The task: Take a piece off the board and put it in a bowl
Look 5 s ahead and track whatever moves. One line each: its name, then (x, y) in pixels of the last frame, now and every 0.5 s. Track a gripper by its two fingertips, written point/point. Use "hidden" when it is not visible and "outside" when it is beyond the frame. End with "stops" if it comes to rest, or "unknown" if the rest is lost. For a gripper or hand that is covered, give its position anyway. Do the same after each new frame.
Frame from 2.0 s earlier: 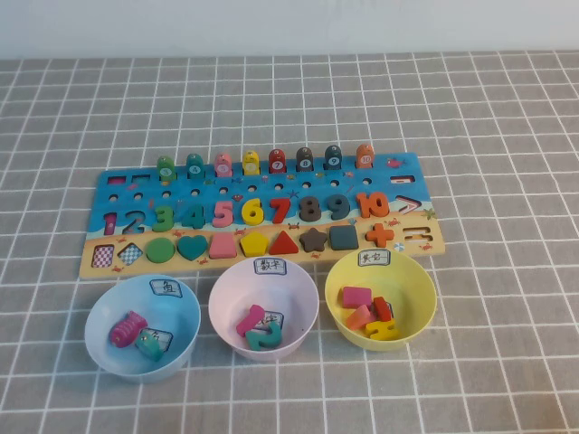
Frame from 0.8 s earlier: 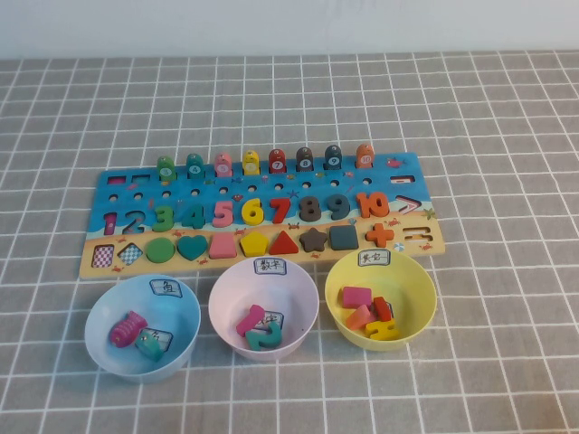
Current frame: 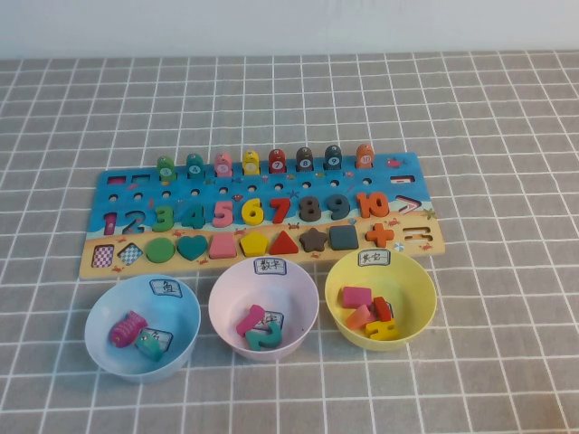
robot's left gripper: outside outside (62, 176)/(62, 176) (158, 142)/(158, 142) (156, 147)/(168, 148) (145, 149)/(169, 149) (149, 156)/(173, 156) (152, 160)/(176, 161) stops

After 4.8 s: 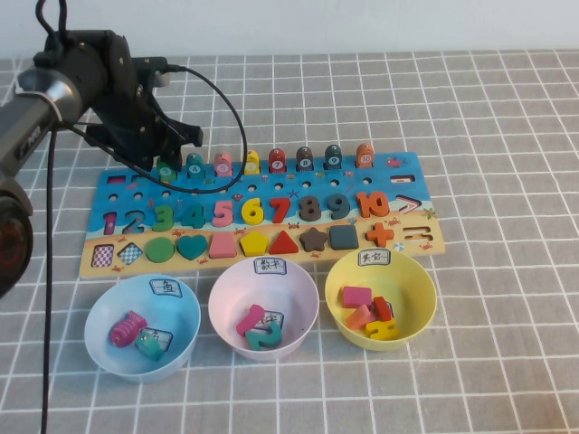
green fish piece: (166, 167) (166, 167) (166, 167) (164, 168) (164, 168) (165, 168) (163, 169) (163, 169) (163, 168) (161, 161) (152, 126)
robot's left gripper: (153, 165)/(176, 165) (154, 163)/(177, 163) (157, 168)/(179, 168) (159, 170)/(176, 169) (158, 170)/(175, 170) (156, 162)/(172, 162) (157, 169)/(172, 169) (158, 171)/(172, 171) (157, 172)/(171, 172) (154, 151)/(168, 151) (137, 123)/(152, 125)

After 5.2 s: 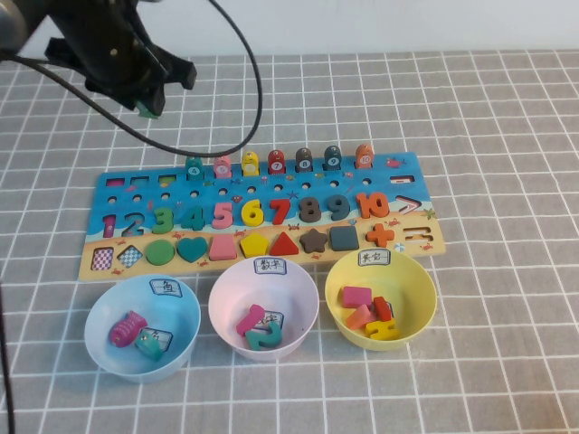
green fish piece: (147, 107) hidden hidden hidden hidden hidden hidden hidden (138, 354) stops
teal fish piece: (149, 345) (149, 345) (149, 345) (149, 345) (158, 338) (171, 327) stops
robot's left gripper: (136, 103)/(153, 106) (86, 218)/(106, 223) (92, 330)/(111, 337) (109, 343)/(126, 352) (130, 330)/(146, 337) (133, 334)/(150, 340) (134, 348)/(150, 354) (125, 349)/(142, 354) (116, 326)/(144, 332) (68, 285)/(69, 285) (4, 341)/(5, 341)

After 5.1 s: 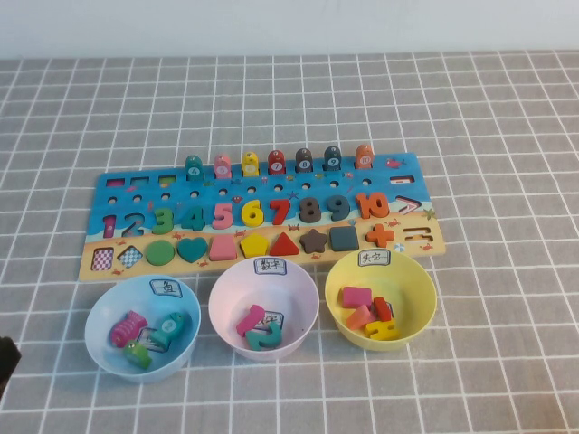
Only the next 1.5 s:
robot's left gripper: (0, 347)/(0, 347) outside outside outside

